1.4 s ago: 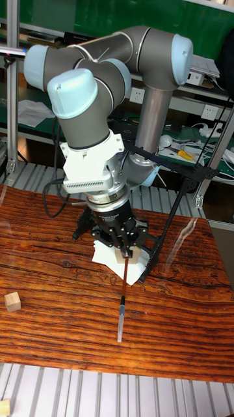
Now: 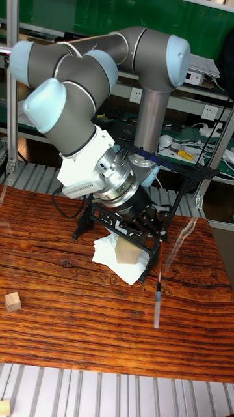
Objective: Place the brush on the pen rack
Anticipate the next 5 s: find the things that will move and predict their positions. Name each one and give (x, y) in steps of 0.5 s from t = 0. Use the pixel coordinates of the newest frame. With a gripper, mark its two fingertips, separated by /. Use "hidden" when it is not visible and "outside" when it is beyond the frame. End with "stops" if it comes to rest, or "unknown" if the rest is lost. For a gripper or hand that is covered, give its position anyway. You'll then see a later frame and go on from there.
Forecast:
brown calligraphy brush with clear cap: (160, 270) (163, 263) (166, 256) (169, 249) (171, 245) (170, 244) (170, 243) (171, 243) (172, 244) (175, 247) (179, 249)
black two-finger gripper: (160, 239)/(165, 239) (162, 232)/(167, 232) (165, 225)/(169, 225) (167, 219)/(171, 218) (168, 215)/(173, 214) (167, 214)/(172, 213) (167, 213)/(171, 212) (167, 213)/(171, 212) (167, 214)/(172, 213) (170, 217)/(175, 216) (174, 218)/(178, 217)

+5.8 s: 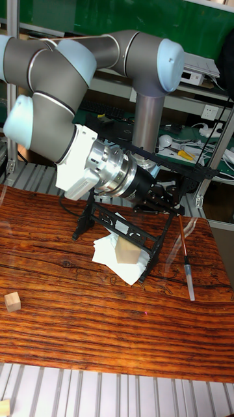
brown calligraphy brush with clear cap: (184, 244) (183, 238) (178, 238) (169, 241) (156, 246) (142, 255) (136, 263) (129, 269) (121, 272) (112, 275) (105, 273)
black two-finger gripper: (177, 213)/(182, 211) (174, 209)/(179, 207) (166, 209)/(171, 208) (156, 214)/(161, 212) (142, 221)/(146, 219) (125, 231)/(129, 229) (115, 241)/(119, 238) (105, 250)/(109, 247) (95, 254)/(99, 251) (83, 260)/(86, 256) (75, 261)/(77, 257)

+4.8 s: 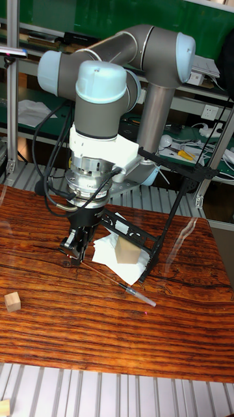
brown calligraphy brush with clear cap: (106, 276) (104, 268) (97, 266) (86, 268) (87, 265) (94, 258) (102, 251) (104, 243) (108, 233) (116, 224) (120, 219)
black two-finger gripper: (75, 263)/(78, 259) (74, 258)/(77, 254) (68, 256)/(70, 252) (57, 256)/(60, 252) (58, 252)/(60, 248) (65, 245)/(68, 241) (73, 237)/(75, 233) (76, 227)/(79, 223) (81, 215)/(84, 211) (89, 204)/(92, 200) (94, 199)/(97, 196)

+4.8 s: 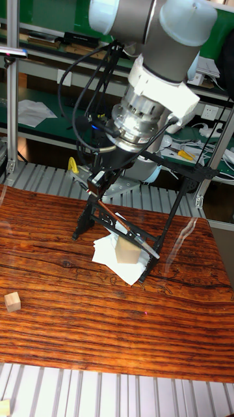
brown calligraphy brush with clear cap: (119, 220) (122, 219) (125, 218) (127, 217) (126, 226) (122, 246) (116, 263) (110, 281) (106, 294) (100, 304) (102, 307)
black two-finger gripper: (93, 200)/(96, 196) (96, 199)/(99, 195) (100, 198)/(103, 194) (102, 197)/(105, 194) (100, 206)/(103, 203) (95, 227)/(98, 224) (90, 245)/(93, 242) (84, 263)/(88, 260) (79, 276)/(83, 272) (71, 286)/(74, 282) (71, 290)/(74, 286)

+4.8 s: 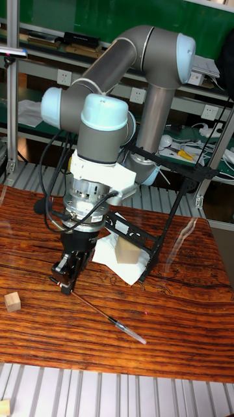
brown calligraphy brush with clear cap: (97, 309) (110, 303) (123, 296) (128, 295) (127, 296) (127, 298) (124, 302) (119, 307) (121, 302) (123, 295) (126, 287)
black two-finger gripper: (65, 292)/(68, 288) (80, 287)/(83, 283) (95, 281)/(98, 277) (100, 280)/(103, 276) (99, 282)/(102, 279) (99, 285)/(101, 281) (96, 287)/(99, 283) (93, 289)/(96, 285) (96, 282)/(100, 279) (101, 273)/(105, 270) (105, 265)/(110, 262)

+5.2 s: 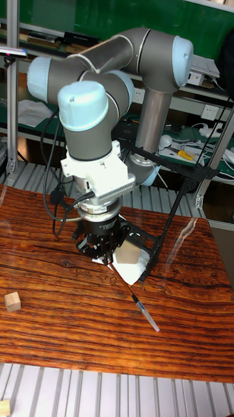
brown calligraphy brush with clear cap: (127, 286) (135, 276) (143, 269) (150, 263) (156, 258) (161, 253) (163, 251) (166, 249) (166, 248) (164, 248) (162, 248)
black two-finger gripper: (106, 263)/(111, 260) (119, 252)/(124, 250) (129, 244)/(133, 242) (137, 237)/(141, 235) (144, 231)/(149, 229) (150, 226)/(155, 224) (153, 223)/(158, 221) (155, 220)/(160, 219) (155, 219)/(160, 218) (154, 220)/(159, 219) (152, 220)/(157, 219)

